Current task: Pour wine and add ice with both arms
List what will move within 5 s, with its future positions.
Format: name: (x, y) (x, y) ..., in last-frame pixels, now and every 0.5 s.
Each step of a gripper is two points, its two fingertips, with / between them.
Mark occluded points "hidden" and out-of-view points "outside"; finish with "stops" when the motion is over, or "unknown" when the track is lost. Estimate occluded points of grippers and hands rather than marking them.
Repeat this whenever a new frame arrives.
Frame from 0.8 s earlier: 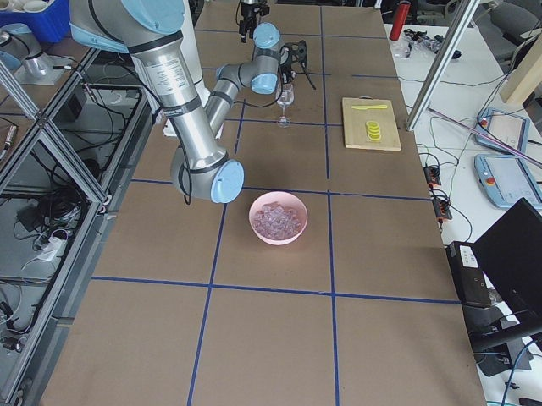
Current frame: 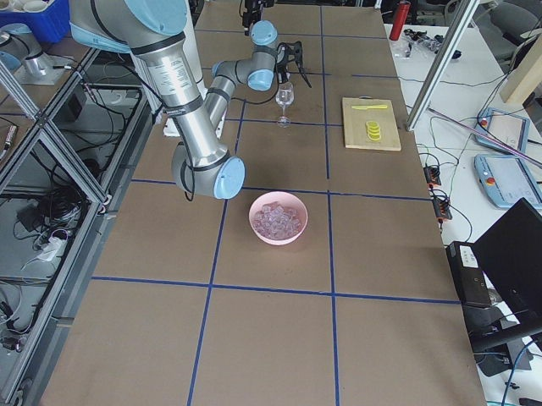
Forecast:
clear ice cube: (284, 85) (284, 90) (284, 96) stops
robot's left gripper: (254, 34)/(246, 36) (257, 31)/(248, 34) (266, 27)/(258, 31) (283, 22)/(275, 28) outside/(309, 7) outside outside outside/(308, 2) outside outside/(297, 2) outside
robot's right gripper: (285, 73)/(285, 80) (284, 74)/(284, 81) (284, 69)/(285, 83) (287, 64)/(286, 84) (296, 71)/(294, 91) (305, 97)/(306, 115) (318, 143)/(324, 160) (319, 181)/(327, 202) (315, 200)/(321, 224) (314, 212)/(316, 239) (310, 224)/(310, 253)

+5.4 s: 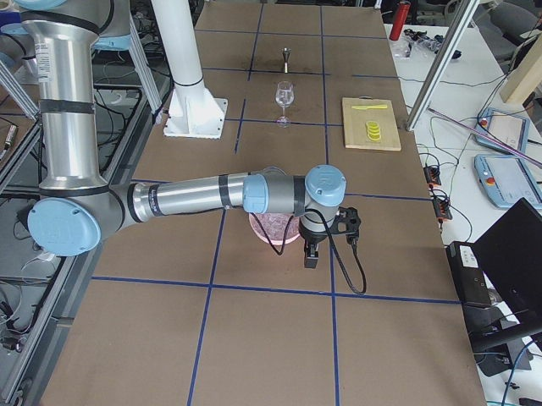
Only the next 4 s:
robot's right gripper: (308, 233)/(308, 262) (304, 252)/(304, 282) (304, 256)/(303, 287) (303, 258)/(302, 289) (302, 270)/(301, 301) stops

